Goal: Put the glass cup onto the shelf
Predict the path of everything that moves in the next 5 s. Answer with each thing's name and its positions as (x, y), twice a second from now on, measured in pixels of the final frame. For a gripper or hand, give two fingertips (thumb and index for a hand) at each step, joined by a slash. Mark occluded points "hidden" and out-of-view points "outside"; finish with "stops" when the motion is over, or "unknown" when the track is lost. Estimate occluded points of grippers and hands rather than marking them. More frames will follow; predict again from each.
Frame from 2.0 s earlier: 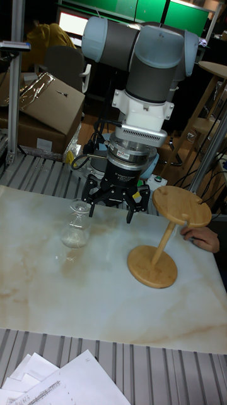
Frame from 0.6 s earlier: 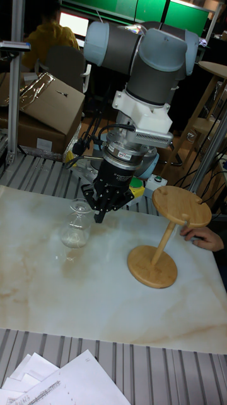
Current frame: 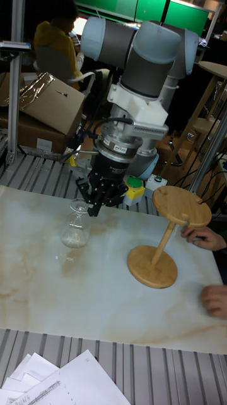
black two-finger gripper: (91, 216)/(95, 216) (88, 209)/(97, 208) (85, 200)/(99, 199) (86, 200)/(103, 200) (88, 201)/(107, 201) (78, 197)/(108, 195) (74, 201)/(104, 198) (72, 205)/(101, 202) (71, 211)/(99, 207) (71, 215)/(96, 211) (71, 213)/(95, 209)
human hand on the left: (193, 243)/(188, 241) (193, 243)/(188, 241) (193, 243)/(188, 241) (191, 243)/(186, 240) (188, 243)/(182, 239) (176, 248)/(169, 245) (175, 247)/(170, 246) stops
human hand on the right: (208, 291)/(202, 298) (208, 294)/(202, 300) (208, 298)/(203, 303) (208, 298)/(203, 303) (208, 298)/(203, 302) stops

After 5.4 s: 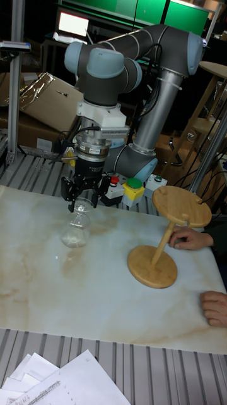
clear stemmed glass cup: (77, 225) (79, 223) (84, 215) (92, 203) (103, 206) (116, 221) (126, 231) (134, 237) (148, 232) (156, 224) (152, 218)
wooden glass rack: (167, 237) (167, 237) (167, 237) (167, 237) (167, 236) (145, 226) (119, 221) (104, 219) (102, 219) stops
black two-finger gripper: (72, 212)/(94, 207) (73, 209)/(96, 205) (78, 200)/(101, 197) (90, 187)/(112, 183) (107, 186)/(126, 181) (127, 197)/(141, 191) (137, 204)/(151, 198) (143, 211)/(158, 204) (150, 210)/(169, 203) (154, 204)/(176, 198) (148, 200)/(170, 193)
human hand on the left: (175, 246)/(171, 246) (175, 246)/(169, 244) (175, 247)/(163, 241) (169, 252)/(154, 249) (159, 258)/(150, 263) (138, 249)/(129, 252) (114, 246)/(106, 248) (105, 244)/(97, 245) (132, 248)/(126, 246) (175, 246)/(172, 247) (180, 249)/(177, 250)

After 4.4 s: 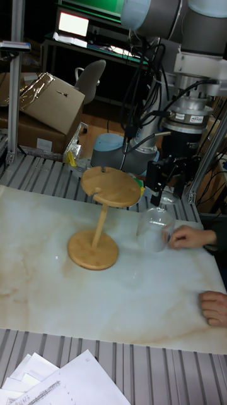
clear stemmed glass cup: (157, 225) (153, 219) (148, 214) (144, 211) (140, 211) (136, 210) (132, 211) (127, 212) (127, 213) stops
black two-finger gripper: (155, 205)/(177, 199) (149, 201)/(171, 194) (143, 197)/(165, 190) (139, 195)/(161, 188) (135, 194)/(158, 187) (132, 193)/(155, 187) (128, 193)/(150, 187) (124, 193)/(146, 188) (125, 194)/(146, 188) (126, 195)/(147, 189) (127, 193)/(147, 187)
human hand on the left: (174, 246)/(171, 247) (179, 248)/(176, 249) (183, 251)/(181, 252) (185, 252)/(183, 253) stops

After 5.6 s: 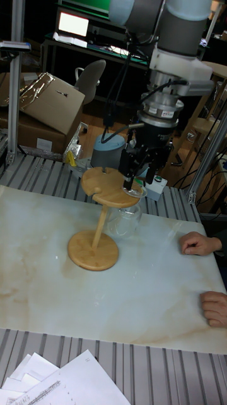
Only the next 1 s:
black two-finger gripper: (127, 189)/(149, 183) (139, 175)/(149, 175) (149, 167)/(152, 168)

